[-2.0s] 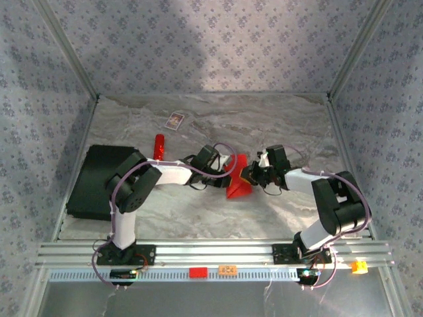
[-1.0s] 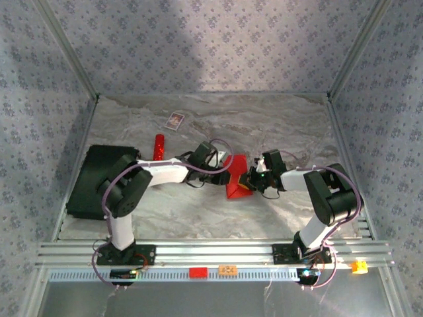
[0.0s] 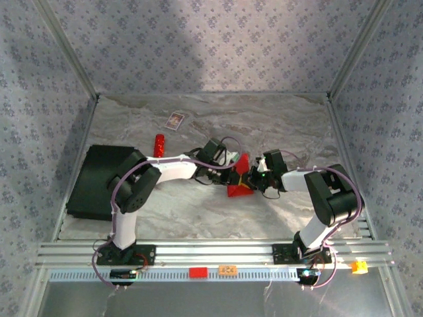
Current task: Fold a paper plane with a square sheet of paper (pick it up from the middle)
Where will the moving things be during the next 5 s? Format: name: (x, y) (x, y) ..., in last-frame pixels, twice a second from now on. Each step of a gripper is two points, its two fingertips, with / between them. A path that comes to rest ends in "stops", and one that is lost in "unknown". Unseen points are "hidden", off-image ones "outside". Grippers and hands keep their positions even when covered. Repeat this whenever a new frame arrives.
robot's left gripper: (240, 184)/(240, 184) (235, 189)/(235, 189) (236, 190)/(236, 190) (235, 193)/(235, 193) (233, 197)/(233, 197) (231, 199)/(231, 199) (235, 189)/(235, 189) (233, 193)/(233, 193) stops
robot's right gripper: (239, 181)/(240, 182) (239, 181)/(240, 182) (239, 181)/(240, 182) (240, 181)/(240, 182) (239, 181)/(240, 182) (239, 181)/(240, 182) (239, 181)/(240, 182) (235, 180)/(236, 181) (239, 181)/(240, 182) (250, 175)/(251, 175) (242, 181)/(243, 182)

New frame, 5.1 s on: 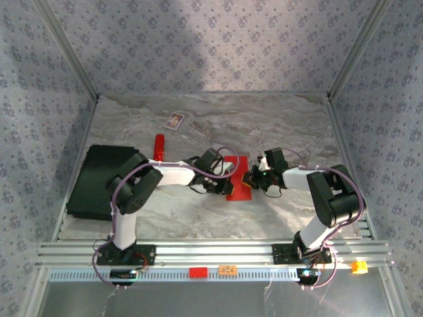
robot's left gripper: (232, 193)/(232, 193) (239, 187)/(239, 187) (234, 193)/(235, 193) (229, 198)/(230, 198) (228, 199)/(229, 200) (228, 201)/(228, 201) (231, 184)/(231, 184) (231, 185)/(232, 185) (231, 179)/(234, 180) (233, 178)/(234, 178) (231, 184)/(232, 184)
robot's right gripper: (242, 181)/(243, 181) (242, 181)/(243, 181) (242, 181)/(243, 181) (242, 181)/(242, 181) (242, 181)/(242, 181) (242, 181)/(242, 181) (243, 175)/(245, 177) (248, 185)/(253, 188) (247, 187)/(253, 191) (247, 188)/(253, 192) (244, 191)/(250, 195)

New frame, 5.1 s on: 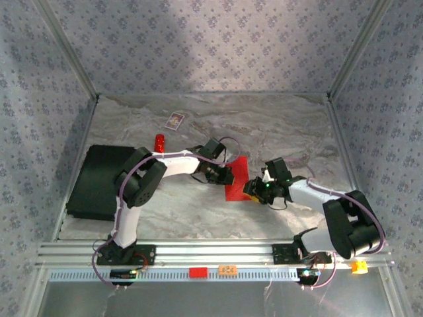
red folded paper sheet: (237, 178) (237, 178) (237, 178) (237, 178) (239, 176) (245, 177) (252, 174) (258, 167) (259, 168) (260, 170) (248, 174)
robot's left gripper: (231, 184)/(232, 184) (232, 184)/(233, 184) (232, 184)/(233, 184) (233, 183)/(233, 183) (230, 183)/(233, 183) (225, 175)/(228, 175) (223, 173)/(227, 173) (210, 166)/(213, 166) (183, 159)/(191, 159) (176, 159)/(184, 158) (164, 157)/(173, 154)
robot's right gripper: (244, 192)/(250, 197) (238, 184)/(245, 190) (240, 176)/(246, 182) (243, 175)/(245, 178) (244, 176)/(245, 176) (251, 176)/(251, 177) (260, 180)/(261, 181) (262, 167)/(263, 167) (265, 164)/(266, 164) (265, 165)/(266, 165) (235, 177)/(237, 176)

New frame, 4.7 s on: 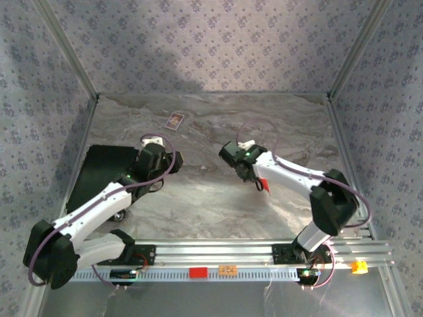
red folded paper sheet: (260, 170) (239, 177) (231, 179) stops
robot's left gripper: (170, 158)/(179, 156) (165, 158)/(174, 155) (191, 166)/(198, 164) (214, 173)/(220, 171) (217, 178)/(222, 176) (219, 178)/(223, 176) (219, 178)/(224, 176) (220, 178)/(226, 175) (222, 175)/(227, 172) (223, 174)/(225, 173) (222, 174)/(222, 174)
robot's right gripper: (260, 168)/(260, 168) (220, 178)/(228, 176) (243, 176)/(245, 177) (239, 180)/(239, 180) (239, 182)/(239, 182) (239, 182)/(239, 182) (239, 182)/(240, 182) (239, 182)/(240, 182) (239, 182)/(240, 182) (240, 182)/(240, 182) (239, 176)/(244, 180)

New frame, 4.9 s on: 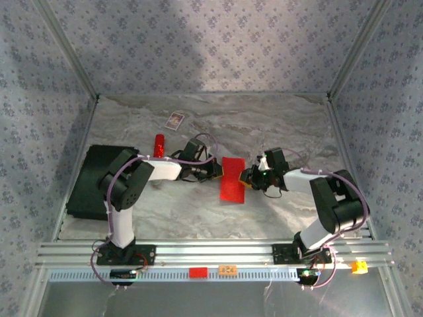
red folded paper sheet: (233, 180) (225, 178) (225, 179) (225, 179) (226, 179) (226, 179) (226, 179) (225, 183) (224, 187) stops
robot's left gripper: (223, 174)/(223, 174) (217, 172)/(217, 172) (216, 174)/(216, 174) (216, 174)/(216, 174) (216, 174)/(216, 174) (216, 174)/(216, 174) (213, 176)/(217, 173) (203, 168)/(211, 164) (213, 167)/(215, 166) (222, 174)/(223, 174) (222, 176)/(222, 176)
robot's right gripper: (239, 179)/(242, 182) (225, 183)/(237, 180) (211, 204)/(220, 191) (213, 202)/(220, 191) (218, 197)/(222, 192) (219, 195)/(220, 194) (221, 194)/(221, 194) (220, 193)/(220, 193) (216, 202)/(216, 202) (218, 203)/(218, 203) (224, 198)/(224, 197)

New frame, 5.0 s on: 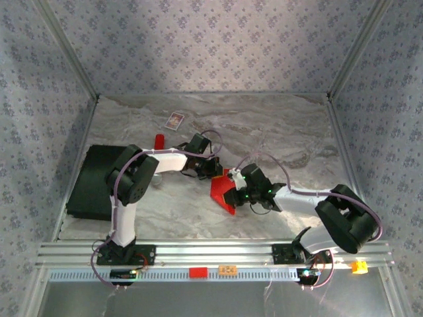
robot's left gripper: (222, 176)/(222, 176) (222, 176)/(222, 176) (222, 176)/(222, 176) (222, 176)/(222, 176) (222, 176)/(222, 176) (222, 175)/(222, 175) (214, 165)/(220, 163) (215, 175)/(215, 175) (220, 175)/(220, 175) (220, 163)/(221, 163) (221, 169)/(221, 169)
robot's right gripper: (224, 198)/(224, 198) (230, 197)/(231, 196) (230, 193)/(231, 193) (232, 194)/(232, 194) (233, 195)/(233, 195) (232, 194)/(232, 194) (231, 192)/(231, 191) stops

